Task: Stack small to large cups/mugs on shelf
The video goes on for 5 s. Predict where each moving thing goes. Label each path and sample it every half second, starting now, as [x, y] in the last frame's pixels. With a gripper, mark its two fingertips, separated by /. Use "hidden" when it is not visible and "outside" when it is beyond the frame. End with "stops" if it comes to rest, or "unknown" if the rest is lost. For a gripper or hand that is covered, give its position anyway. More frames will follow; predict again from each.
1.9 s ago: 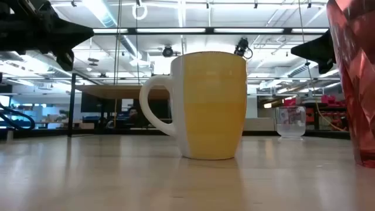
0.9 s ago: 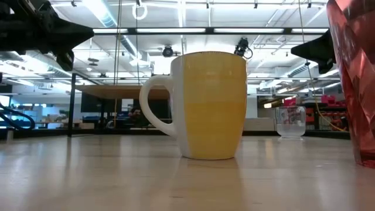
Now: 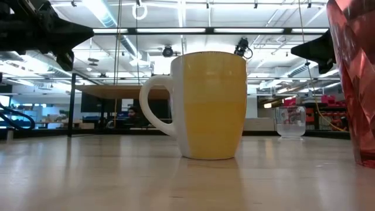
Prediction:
robot's left gripper: [93, 34]/[92, 32] [93, 34]/[92, 32] [92, 22]/[91, 20] [87, 3]/[86, 1] [89, 7]/[87, 4] [90, 9]/[89, 7] [93, 17]/[91, 13] [93, 17]/[90, 11] [94, 23]/[92, 16] stops
robot's right gripper: [291, 53]/[290, 53] [291, 53]/[290, 53] [290, 47]/[290, 48] [297, 9]/[297, 11] outside outside [321, 48]/[322, 49] [299, 84]/[306, 85] [294, 103]/[302, 103] [294, 109]/[302, 108] [295, 115]/[301, 114]

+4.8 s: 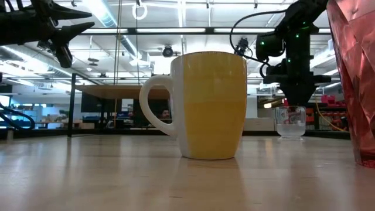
small clear glass cup: [291, 122] [288, 122] [279, 109] [258, 76] [227, 55] [206, 59] [202, 63] [200, 64] hidden hidden hidden
robot's left gripper: [94, 24]/[92, 16] [94, 24]/[92, 17] [95, 26]/[93, 20] [96, 31]/[95, 25] [96, 31]/[95, 26] [97, 17]/[96, 14] [128, 11]/[129, 10] [164, 31]/[164, 30] [176, 51]/[177, 51] [177, 62]/[177, 62] [181, 64]/[181, 64]
robot's right gripper: [293, 111]/[301, 111] [295, 117]/[297, 117] [291, 113]/[291, 113] [266, 64]/[266, 64] [229, 51]/[229, 51] [207, 58]/[207, 58] [203, 58]/[203, 58] [202, 58]/[202, 58] [203, 63]/[203, 63] [203, 73]/[203, 73] [202, 73]/[203, 73]

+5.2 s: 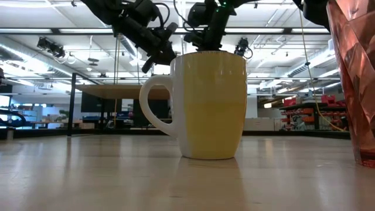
robot's right gripper: [202, 72]/[202, 73] [201, 72]/[201, 72] [199, 71]/[201, 72] [197, 64]/[201, 66] [198, 65]/[202, 67] [196, 69]/[199, 71] [200, 71]/[200, 71] [204, 70]/[204, 70] stops

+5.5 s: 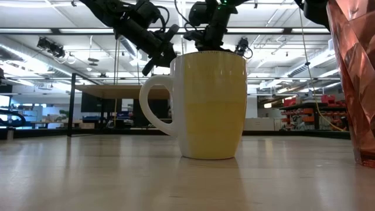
robot's left gripper: [182, 68]/[183, 67] [182, 68]/[183, 67] [181, 69]/[182, 68] [180, 71]/[181, 70] [181, 70]/[182, 69] [181, 70]/[182, 69] [180, 71]/[181, 69] [179, 71]/[180, 69] [179, 71]/[180, 70] [179, 71]/[180, 70] [165, 56]/[166, 54]
robot's right gripper: [201, 70]/[205, 71] [200, 68]/[204, 70] [210, 47]/[213, 49] [224, 54]/[224, 54] [219, 67]/[219, 67] [205, 67]/[205, 67] [202, 71]/[202, 71] [202, 71]/[202, 71] [204, 72]/[204, 72] [207, 67]/[207, 67] [240, 30]/[240, 31]

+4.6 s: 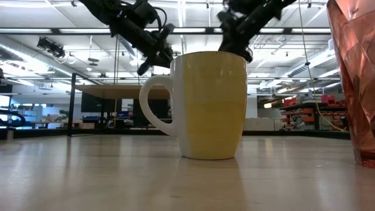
robot's left gripper: [177, 68]/[178, 67] [161, 52]/[162, 50] [155, 35]/[157, 32] [168, 46]/[169, 44] [152, 36]/[153, 34] [173, 45]/[174, 43] [181, 58]/[182, 56] [181, 59]/[182, 58] [182, 60]/[183, 59] [181, 61]/[182, 59] [175, 66]/[176, 65]
robot's right gripper: [215, 59]/[215, 59] [252, 29]/[252, 30] [280, 32]/[280, 33] [296, 47]/[297, 48] [293, 47]/[293, 47] [298, 71]/[299, 71] [290, 69]/[291, 71] [258, 19]/[258, 20] [251, 7]/[251, 7] [271, 26]/[271, 26] [253, 59]/[253, 59]

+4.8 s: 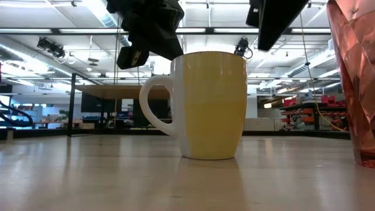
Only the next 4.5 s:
yellow and white mug: [197, 105] [196, 105] [195, 105] [195, 105] [191, 105] [183, 105] [177, 106] stops
robot's left gripper: [181, 61]/[181, 60] [163, 72]/[164, 72] [160, 72]/[160, 72] [159, 73]/[160, 72] [154, 69]/[155, 67] [155, 68]/[156, 66] [157, 69]/[158, 68] [162, 70]/[162, 70] [178, 35]/[179, 34] [166, 14]/[167, 13]
robot's right gripper: [266, 51]/[266, 51] [249, 66]/[249, 66] [260, 58]/[260, 58] [258, 67]/[258, 67] [259, 79]/[259, 79] [225, 80]/[225, 80] [207, 82]/[207, 82] [214, 88]/[214, 88] [227, 63]/[227, 63] [238, 16]/[238, 17]

